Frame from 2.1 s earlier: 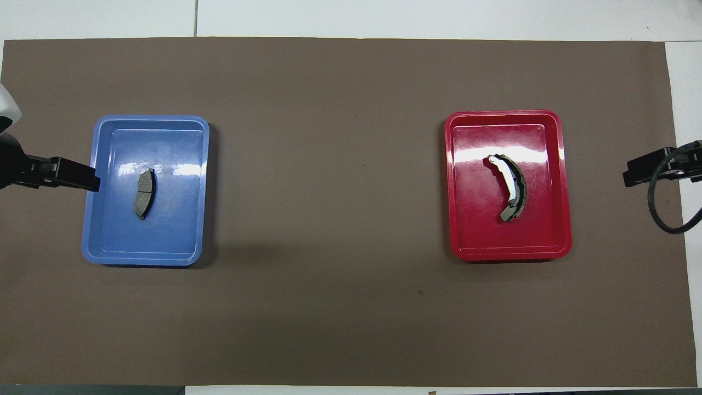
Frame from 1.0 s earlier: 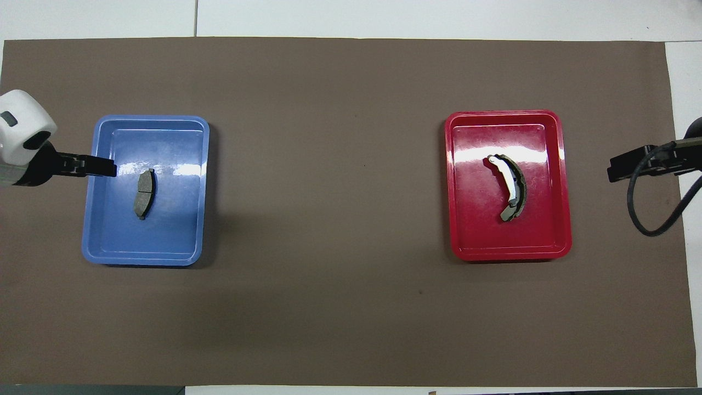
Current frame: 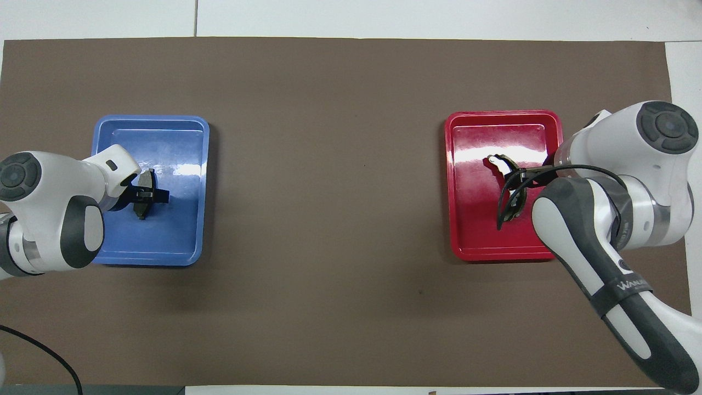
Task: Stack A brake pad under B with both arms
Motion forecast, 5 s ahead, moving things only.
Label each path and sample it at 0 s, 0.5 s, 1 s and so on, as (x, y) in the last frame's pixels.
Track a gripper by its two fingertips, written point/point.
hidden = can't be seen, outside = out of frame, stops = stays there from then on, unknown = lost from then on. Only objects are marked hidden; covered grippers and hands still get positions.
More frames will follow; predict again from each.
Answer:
small grey brake pad: (145, 193) (145, 193) (139, 186) (157, 171) (202, 161) hidden hidden hidden hidden (359, 208) (359, 208)
long curved brake shoe: (510, 188) (510, 188) (510, 188) (511, 186) (515, 181) (521, 171) (525, 170) (525, 169) (527, 167) (524, 165) (500, 168)
robot's left gripper: (162, 196)/(124, 194) (157, 194)/(134, 194) (151, 193)/(134, 192) (134, 165)/(115, 165) (260, 172)/(240, 175) (334, 194)/(315, 196) (359, 206)/(342, 208) (367, 207)/(351, 209) (374, 206)/(346, 209) (351, 175)/(309, 182) (261, 163)/(208, 166)
robot's right gripper: (553, 183)/(512, 185) (537, 189)/(503, 191) (528, 191)/(501, 192) (523, 191)/(505, 193) (528, 184)/(511, 185) (533, 175)/(515, 176) (536, 176)/(519, 177) (537, 176)/(519, 177) (538, 173)/(520, 174) (540, 169)/(522, 170) (516, 170)/(498, 172)

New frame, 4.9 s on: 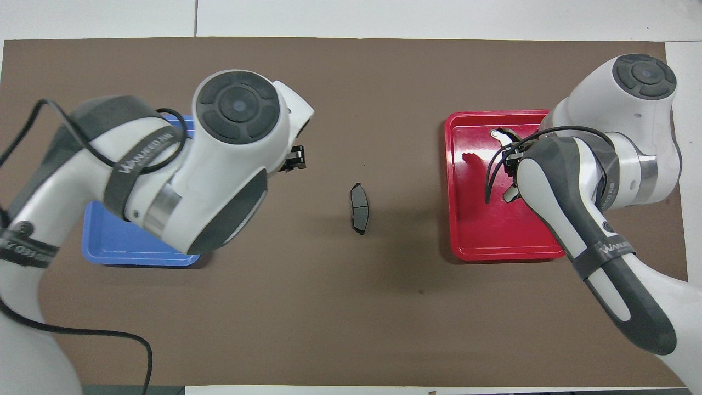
long curved brake shoe: (517, 166) (422, 179) (372, 195) (365, 194) (366, 196) (364, 200) (362, 203) stops
robot's left gripper: (281, 164)/(230, 169) (133, 159)/(69, 161) (74, 173)/(7, 175) (86, 180)/(21, 181) (90, 181)/(26, 181) stops
robot's right gripper: (527, 170)/(509, 172) (436, 187)/(417, 188) (384, 202)/(367, 203) (377, 202)/(361, 202) (378, 203)/(362, 203) (378, 206)/(361, 206) (375, 209)/(358, 209) (375, 210)/(359, 210) (381, 212)/(355, 212) (396, 191)/(354, 190) (502, 169)/(453, 167)

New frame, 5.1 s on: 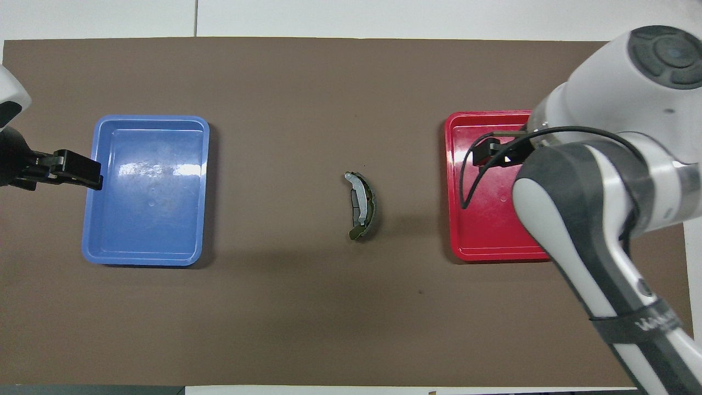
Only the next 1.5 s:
robot's right gripper: (533, 170)/(482, 167) (630, 190)/(570, 187) (666, 191)/(605, 190) (686, 193)/(623, 190)

